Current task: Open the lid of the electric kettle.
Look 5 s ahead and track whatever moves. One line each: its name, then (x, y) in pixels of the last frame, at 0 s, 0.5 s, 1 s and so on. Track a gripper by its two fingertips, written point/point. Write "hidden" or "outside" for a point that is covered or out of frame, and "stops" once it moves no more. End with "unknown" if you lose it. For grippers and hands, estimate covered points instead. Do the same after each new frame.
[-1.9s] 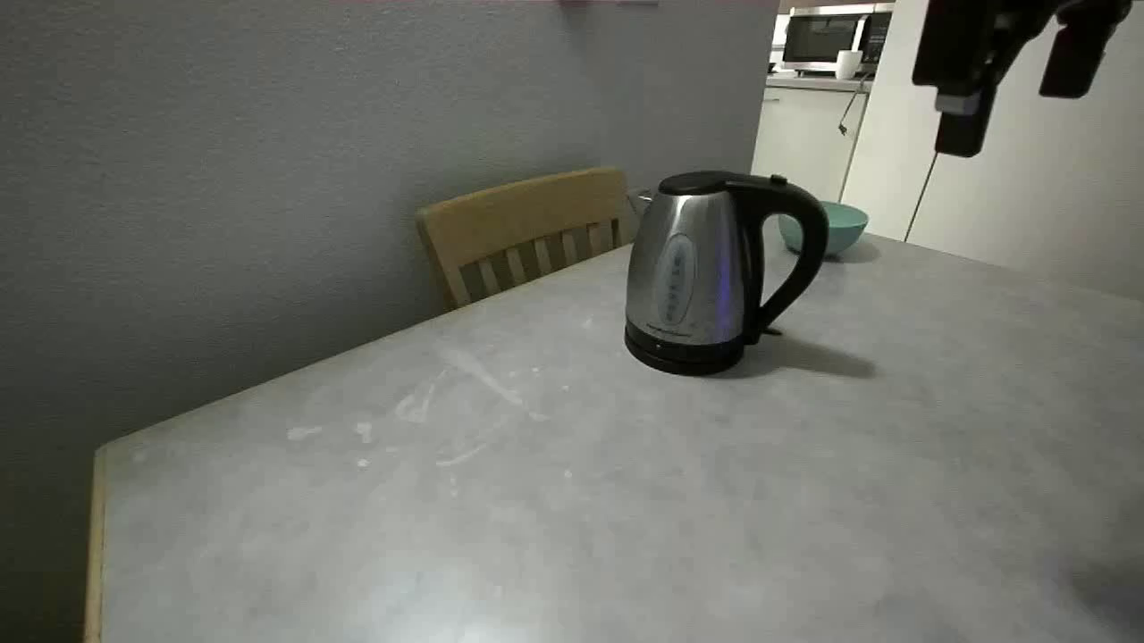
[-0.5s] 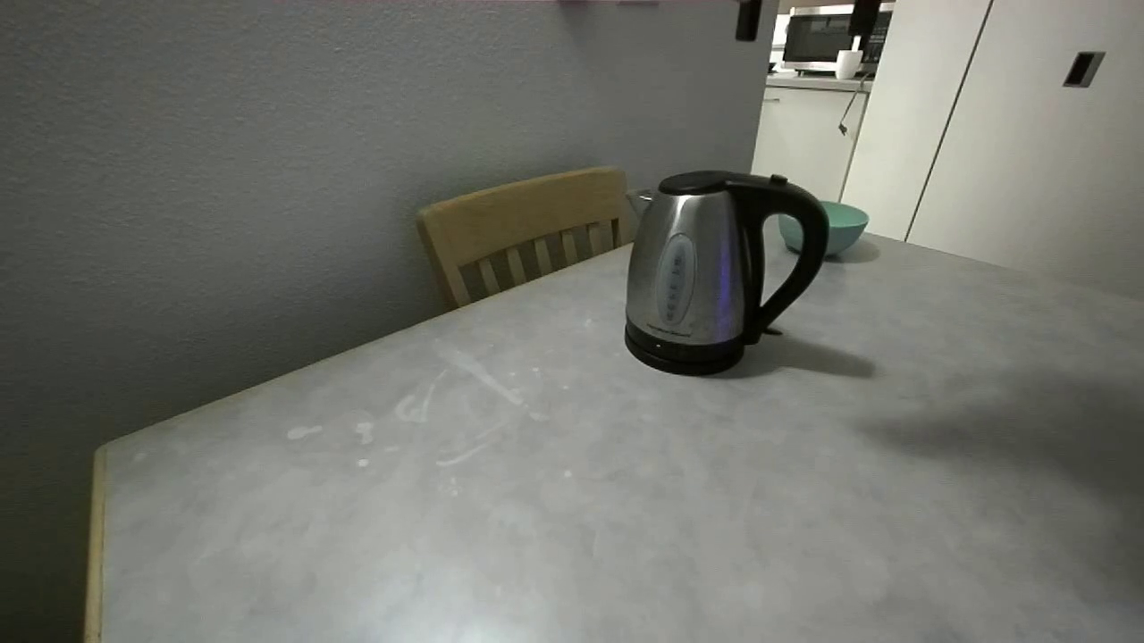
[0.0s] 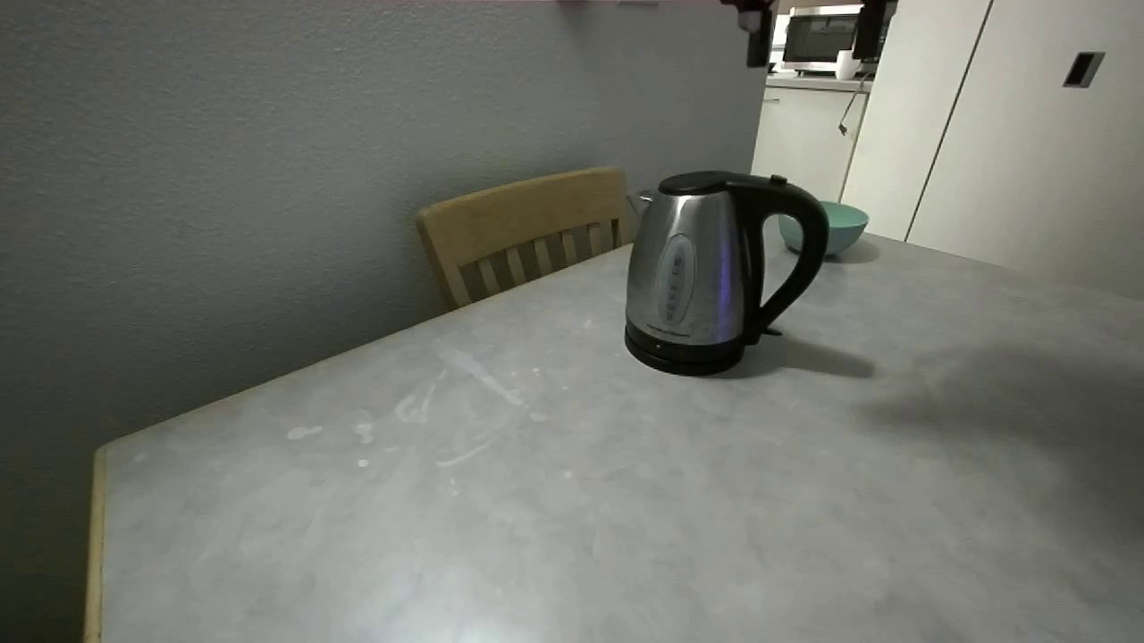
gripper: (857, 59)/(761, 67) (908, 47)/(815, 67) (872, 50)/(818, 72) (812, 88)/(791, 96) (787, 119)/(786, 119) (784, 145)/(783, 145) (784, 172)/(784, 172) (801, 193)/(801, 193) (811, 232)/(811, 233) (774, 200)/(773, 200) (711, 121)/(710, 122)

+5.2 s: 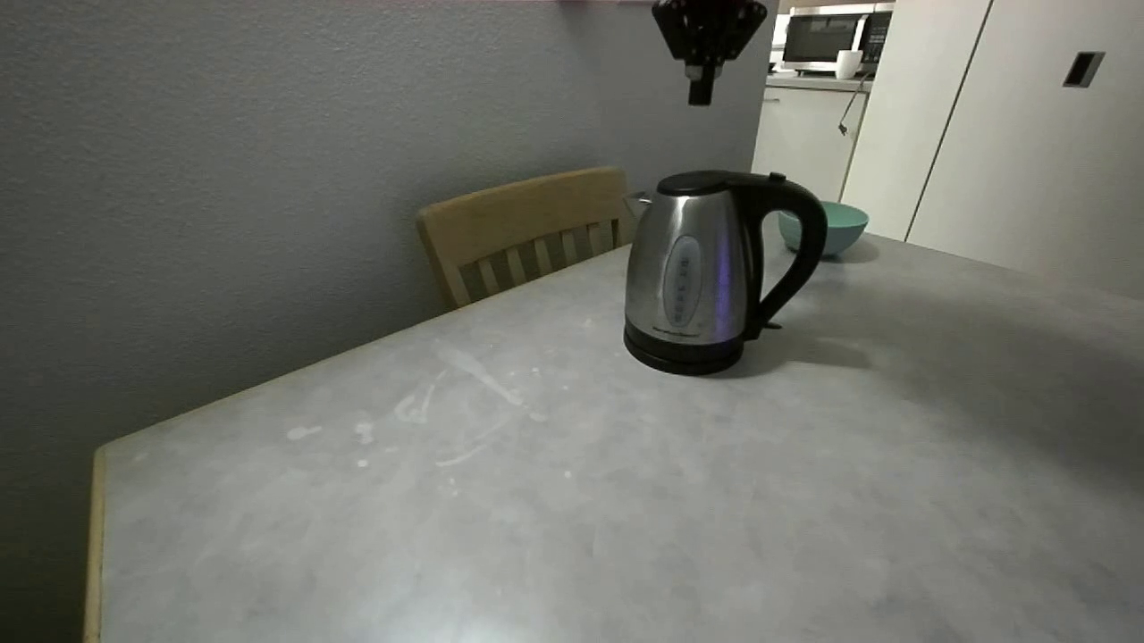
black kettle lid: (695, 182) (695, 182) (695, 182) (695, 182) (697, 182) (703, 175) (713, 150) (711, 151) (712, 149) stops
gripper: (699, 106)/(699, 106) (723, 91)/(722, 91) (770, 98)/(769, 98) (781, 131)/(781, 131) (788, 175)/(787, 175) (795, 178)/(795, 178) (789, 180)/(788, 180) (785, 178)/(785, 178) (763, 165)/(762, 165) (745, 103)/(744, 103) (746, 57)/(745, 57)

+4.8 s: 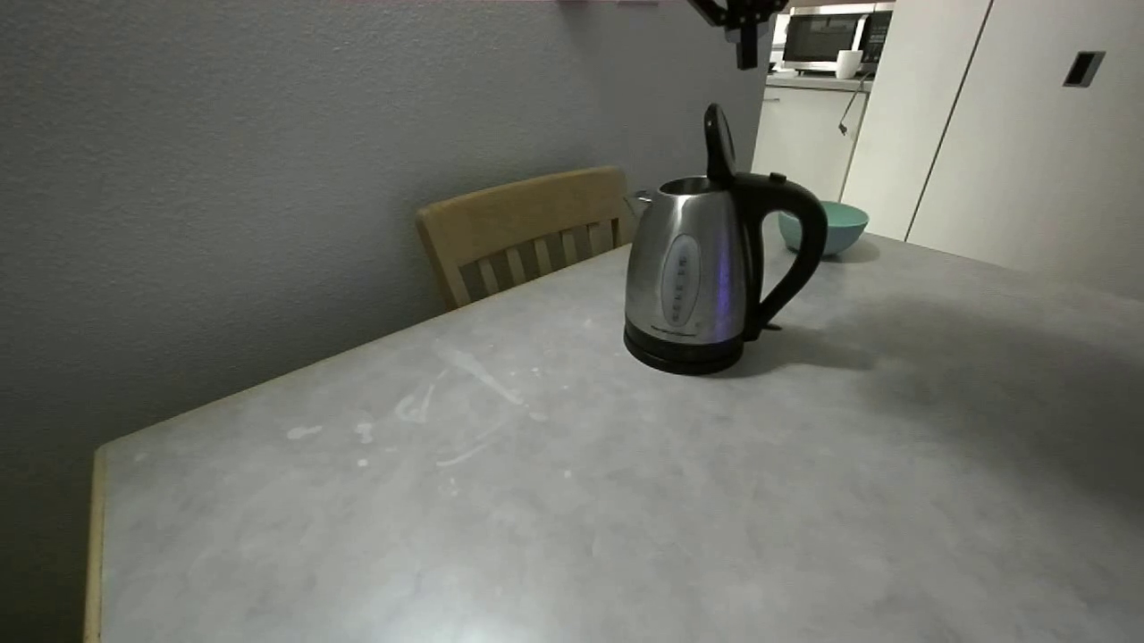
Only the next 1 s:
gripper: (746, 69)/(746, 69) (743, 52)/(742, 52) (763, 46)/(718, 55)

